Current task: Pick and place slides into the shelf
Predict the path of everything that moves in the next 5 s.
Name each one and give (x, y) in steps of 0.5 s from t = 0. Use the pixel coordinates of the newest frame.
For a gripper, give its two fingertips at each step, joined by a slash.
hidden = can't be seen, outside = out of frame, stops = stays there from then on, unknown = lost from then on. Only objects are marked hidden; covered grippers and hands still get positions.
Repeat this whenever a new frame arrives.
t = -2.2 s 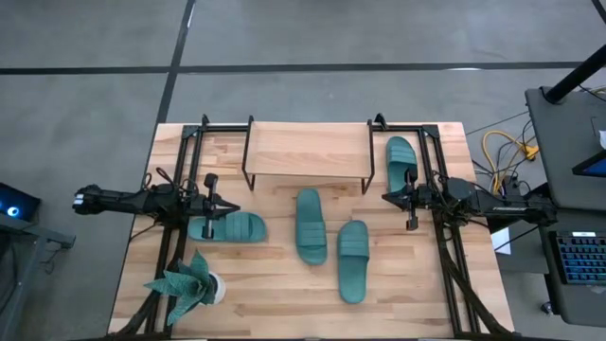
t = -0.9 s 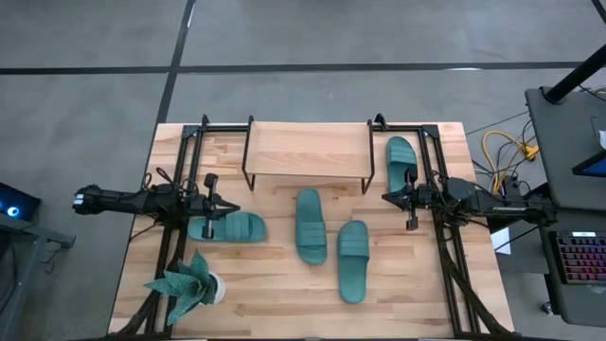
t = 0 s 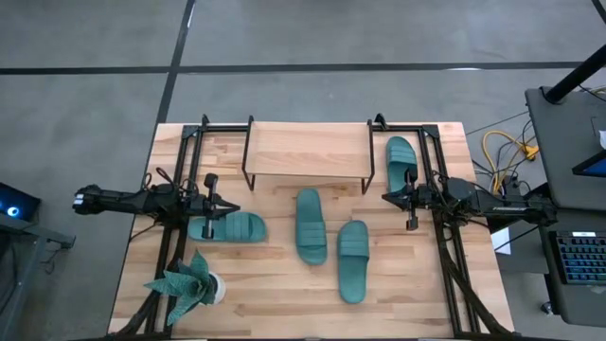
robot's left gripper: (240, 209)/(240, 209) (240, 209)/(240, 209) (240, 209)/(240, 209) (238, 206)/(238, 206) (239, 192)/(239, 199) (236, 185)/(237, 197) stops
robot's right gripper: (381, 197)/(381, 197) (381, 197)/(381, 197) (382, 196)/(382, 196) (387, 190)/(387, 190) (386, 186)/(387, 181) (372, 185)/(373, 173) (363, 172)/(365, 162) (377, 183)/(379, 174) (394, 189)/(398, 182) (394, 189)/(397, 183) (395, 186)/(398, 179)

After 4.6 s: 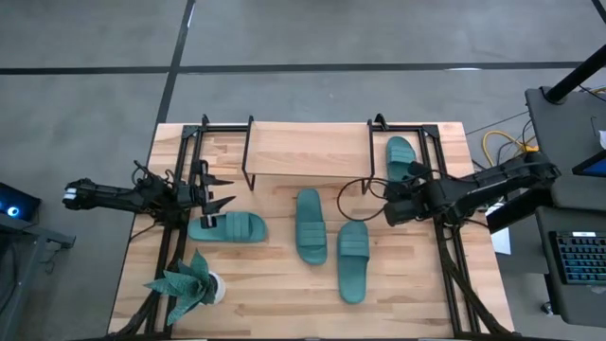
teal slide sandal: (311, 226) (311, 226) (311, 226) (311, 226) (311, 226) (311, 226) (311, 226) (311, 226) (309, 222) (308, 217) (307, 214)
robot's right gripper: (395, 188)/(397, 183) (395, 187)/(399, 178) (380, 215)/(385, 206) (360, 244)/(361, 233) (345, 254)/(344, 242) (328, 251)/(327, 241) (323, 248)/(322, 238) (318, 247)/(317, 237) (315, 234)/(315, 225) (316, 226)/(316, 220) (317, 220)/(317, 220)

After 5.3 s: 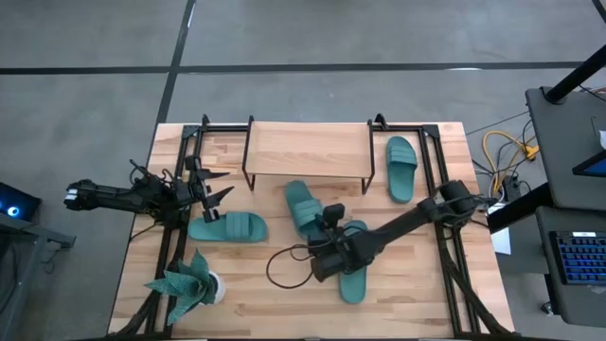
teal slide sandal: (307, 213) (305, 211) (304, 208) (302, 207) (302, 206) (303, 206) (303, 207) (302, 207) (302, 204) (300, 181) (293, 157)
robot's left gripper: (233, 176)/(236, 188) (233, 176)/(236, 188) (233, 176)/(236, 188) (237, 197)/(238, 209) (249, 197)/(250, 208) (273, 193)/(272, 203) (269, 183)/(269, 193) (276, 186)/(276, 196) (277, 185)/(277, 189) (270, 166)/(271, 169) (260, 153)/(262, 156)
robot's right gripper: (315, 215)/(315, 215) (317, 216)/(317, 216) (321, 204)/(321, 204) (320, 205)/(320, 204) (318, 204)/(318, 204) (319, 205)/(319, 205) (320, 204)/(320, 204) (319, 204)/(319, 203) (319, 203)/(319, 203) (328, 187)/(330, 182) (336, 185)/(341, 177)

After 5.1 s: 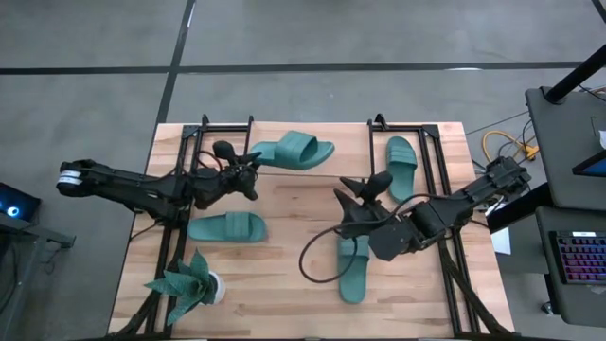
teal slide sandal: (292, 152) (294, 155) (296, 157) (296, 157) (296, 157) (297, 155) (298, 155) (298, 164) (300, 178) (307, 198) (311, 206)
robot's left gripper: (261, 153)/(262, 156) (264, 156)/(265, 159) (265, 156)/(266, 159) (265, 157)/(266, 160) (265, 156)/(266, 159) (264, 152)/(268, 162) (253, 152)/(260, 171) (241, 153)/(248, 172) (239, 161)/(245, 181) (241, 181)/(241, 202) (238, 188)/(236, 211)
robot's right gripper: (336, 187)/(340, 178) (327, 195)/(329, 183) (325, 177)/(326, 166) (322, 168)/(322, 156) (322, 164)/(322, 160) (322, 163)/(323, 161) (329, 162)/(329, 161) (332, 174)/(333, 172) (333, 190)/(333, 188) (344, 201)/(344, 199) (344, 197)/(344, 195)

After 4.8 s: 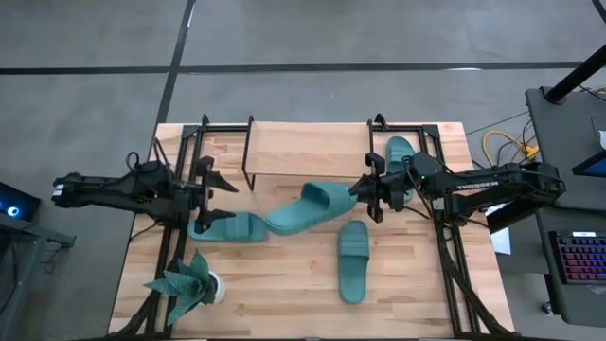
teal slide sandal: (312, 208) (310, 204) (309, 200) (308, 195) (308, 193) (306, 185) (294, 166) (290, 152) (289, 146) (293, 144) (299, 142)
robot's left gripper: (237, 191)/(235, 213) (248, 187)/(245, 210) (269, 188)/(266, 211) (277, 193)/(273, 215) (283, 201)/(282, 209) (281, 189)/(281, 193) (273, 174)/(273, 177) (281, 165)/(281, 168) (286, 162)/(287, 164) (297, 164)/(297, 166) (309, 165)/(308, 166)
robot's right gripper: (345, 198)/(345, 196) (343, 195)/(343, 193) (342, 194)/(342, 192) (342, 192)/(342, 190) (342, 191)/(341, 189) (341, 188)/(341, 184) (338, 176)/(340, 164) (333, 179)/(334, 164) (332, 184)/(333, 169) (334, 165)/(338, 151) (328, 150)/(333, 137)

